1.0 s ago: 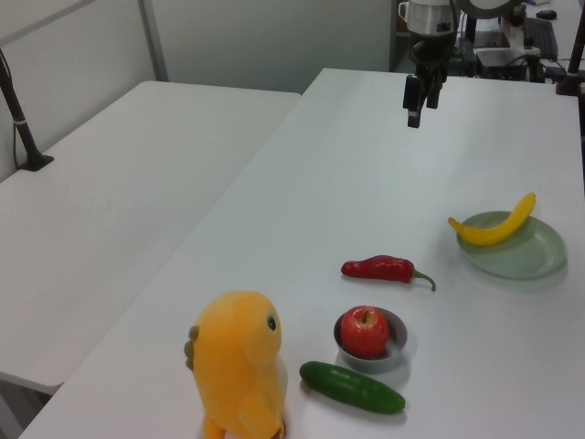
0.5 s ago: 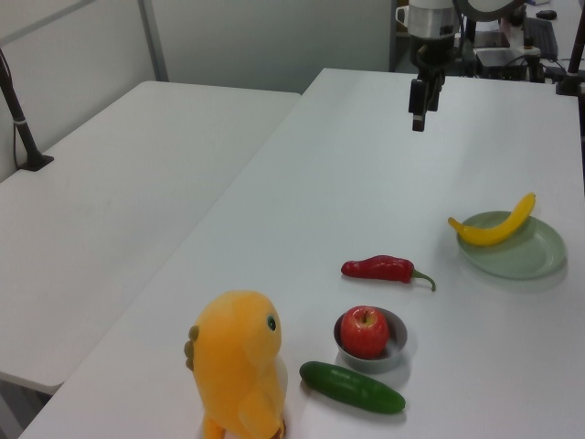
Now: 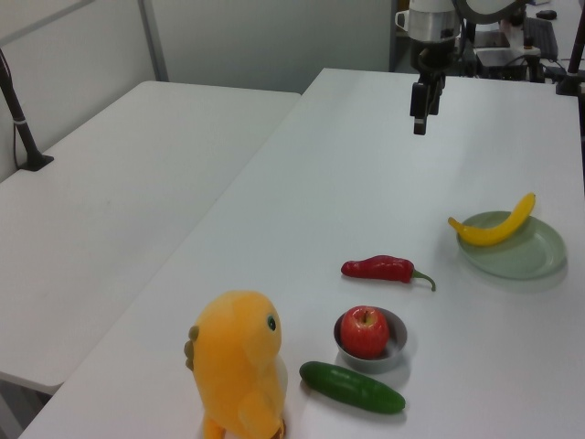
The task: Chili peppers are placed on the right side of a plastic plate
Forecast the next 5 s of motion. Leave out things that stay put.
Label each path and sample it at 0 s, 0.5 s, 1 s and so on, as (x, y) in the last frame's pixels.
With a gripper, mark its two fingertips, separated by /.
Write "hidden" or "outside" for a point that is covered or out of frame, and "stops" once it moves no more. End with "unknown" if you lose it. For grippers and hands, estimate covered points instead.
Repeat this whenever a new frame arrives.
red chili pepper: (384, 270) (384, 270) (384, 270) (384, 270) (384, 270) (384, 267) (378, 246) (381, 194) (423, 146) (478, 150) (499, 165)
gripper: (433, 116)/(421, 134) (417, 148)/(405, 168) (408, 189)/(395, 211) (399, 224)/(385, 249) (400, 246)/(385, 275) (395, 260)/(387, 278) (386, 252)/(380, 264) (379, 191)/(373, 202) (433, 142)/(430, 153) (486, 146)/(483, 157) (508, 167)/(505, 178)

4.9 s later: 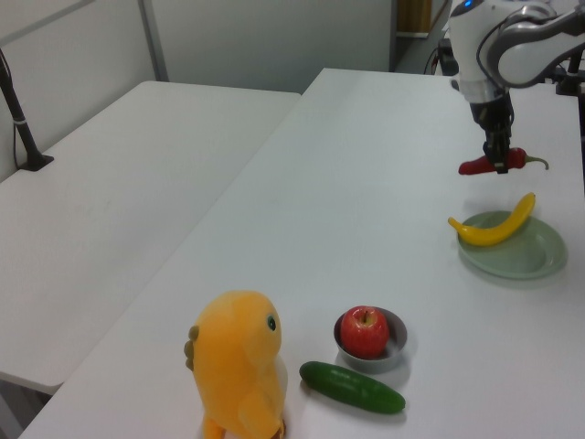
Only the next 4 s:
red chili pepper: (499, 162) (500, 175) (500, 191) (500, 198) stops
gripper: (506, 161)/(503, 171) (507, 177)/(505, 188) (509, 181)/(507, 192) (508, 175)/(506, 199) (476, 141)/(470, 164) (439, 112)/(428, 132) (425, 129)/(413, 149) (422, 139)/(411, 160) (423, 135)/(411, 155)

